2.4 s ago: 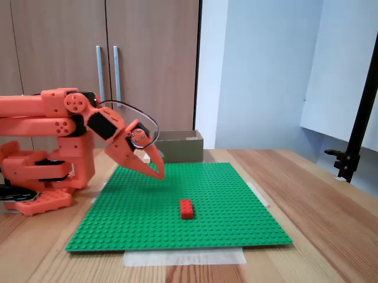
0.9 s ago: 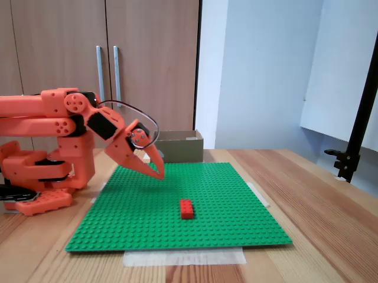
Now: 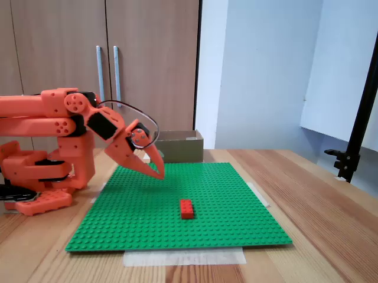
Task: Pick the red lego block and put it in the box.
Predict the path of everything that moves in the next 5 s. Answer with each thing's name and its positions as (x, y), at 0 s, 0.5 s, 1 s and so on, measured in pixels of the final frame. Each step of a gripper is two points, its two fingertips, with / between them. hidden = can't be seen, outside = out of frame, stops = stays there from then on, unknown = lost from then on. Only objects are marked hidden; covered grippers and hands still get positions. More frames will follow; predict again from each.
gripper: (155, 193)/(155, 193) (155, 193)/(155, 193) (155, 194)/(155, 194) (159, 179)/(159, 179) (166, 165)/(166, 165) (172, 170)/(173, 170) (179, 181)/(195, 180) (174, 197)/(200, 196) (174, 206)/(200, 204) (176, 211)/(202, 209) (178, 212)/(204, 210)

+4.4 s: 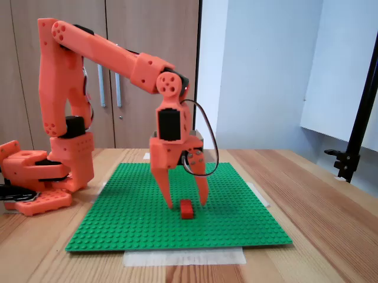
red lego block: (187, 209) (187, 209) (187, 209) (187, 209) (186, 209) (186, 199) (186, 176) (183, 150) (181, 124) (180, 113) (179, 115)
gripper: (176, 210)/(202, 208) (178, 212)/(205, 210) (180, 213)/(200, 211) (182, 213)/(198, 211) (182, 214)/(192, 213) (181, 210)/(190, 209) (190, 169)/(198, 167) (187, 139)/(193, 136) (182, 122)/(187, 119) (177, 115)/(182, 113) (178, 119)/(182, 116)

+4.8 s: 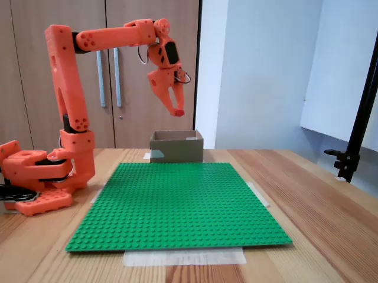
red lego block: (179, 113) (178, 118) (177, 123) (177, 124) (177, 124) hidden hidden hidden hidden hidden hidden
gripper: (176, 116)/(180, 113) (175, 126)/(179, 124) (174, 127)/(178, 125) (174, 127)/(178, 125) (174, 127)/(179, 125) (176, 119)/(177, 118) (182, 102)/(182, 102) (185, 111)/(185, 111) (176, 149)/(176, 149) (167, 170)/(167, 170) (162, 180)/(162, 180)

